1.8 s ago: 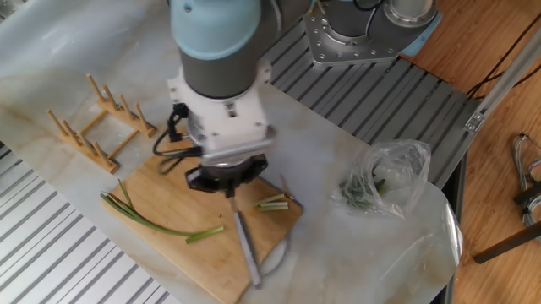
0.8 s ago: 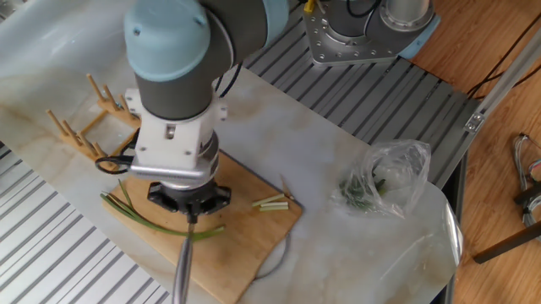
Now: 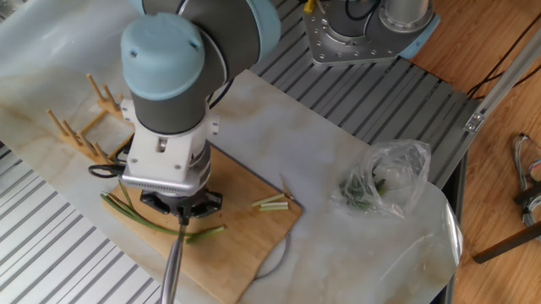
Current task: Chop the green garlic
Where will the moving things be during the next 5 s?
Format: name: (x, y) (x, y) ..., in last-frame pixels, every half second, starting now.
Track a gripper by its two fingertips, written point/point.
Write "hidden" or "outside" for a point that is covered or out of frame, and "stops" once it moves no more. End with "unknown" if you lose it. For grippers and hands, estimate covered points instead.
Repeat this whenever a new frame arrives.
steel kitchen knife: (180, 242) (184, 237) (190, 231) (195, 227) (203, 224) (212, 223) (221, 222) (212, 223) (199, 227) (189, 230) (185, 233)
long green garlic stalk: (142, 217) (142, 217) (142, 217) (144, 217) (148, 217) (151, 218) (155, 219) stops
short green garlic segment: (205, 234) (205, 234) (206, 234) (209, 232) (216, 228) (220, 226) (224, 224) stops
gripper: (187, 221)/(186, 220) (190, 216)/(190, 216) (195, 209)/(194, 209) (199, 206)/(199, 206) (207, 203)/(206, 203) (218, 201)/(217, 201) (228, 200)/(228, 200) (223, 201)/(223, 201) (205, 206)/(204, 206) (191, 210)/(191, 210) (189, 211)/(188, 211)

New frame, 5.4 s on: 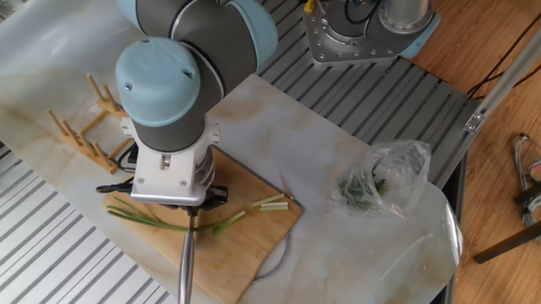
steel kitchen knife: (190, 233) (195, 232) (198, 228) (203, 223) (208, 219) (216, 221) (226, 230) stops
long green garlic stalk: (156, 220) (163, 220) (167, 218) stops
short green garlic segment: (229, 222) (235, 219) (238, 217) stops
gripper: (194, 211)/(194, 211) (200, 209)/(200, 209) (204, 206)/(203, 206) (207, 201)/(206, 201) (211, 194)/(210, 194) (221, 197)/(221, 197) (228, 205)/(227, 205) (229, 213)/(228, 213) (228, 215)/(227, 215) (230, 204)/(229, 204) (228, 207)/(227, 207)

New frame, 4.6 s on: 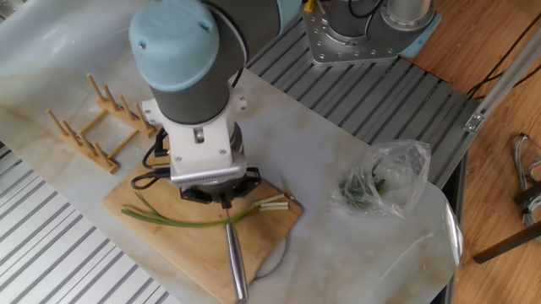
gripper: (230, 204)/(229, 204) (228, 207)/(227, 207) (223, 213)/(223, 213) (225, 214)/(224, 214) (229, 214)/(229, 214) stops

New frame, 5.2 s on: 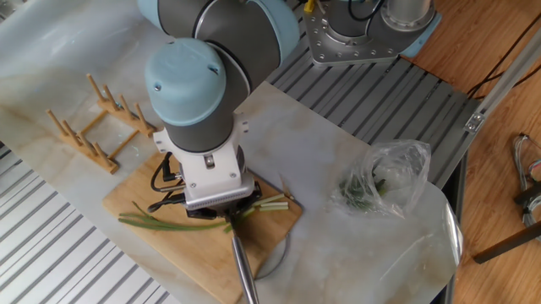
steel kitchen knife: (235, 236) (236, 237) (236, 237) (236, 237) (236, 237) (237, 237) (234, 233) stops

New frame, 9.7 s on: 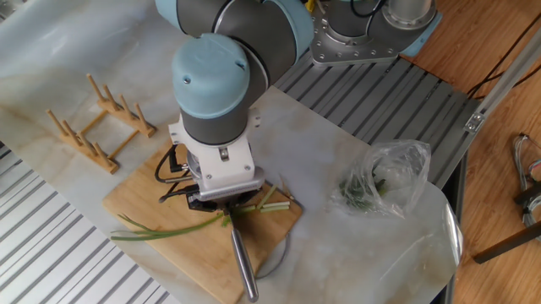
steel kitchen knife: (234, 229) (232, 225) (230, 220) (230, 212) (231, 208) (214, 213) (201, 218) (189, 223) (182, 226) (180, 229) (178, 231)
gripper: (226, 210)/(226, 210) (225, 205)/(225, 205) (227, 206)/(226, 206) (226, 190)/(226, 191) (230, 182)/(229, 182) (222, 184)/(221, 184) (204, 192)/(204, 192) (189, 199)/(188, 200) (187, 201)/(186, 201) (184, 203)/(183, 203) (181, 204)/(180, 204)

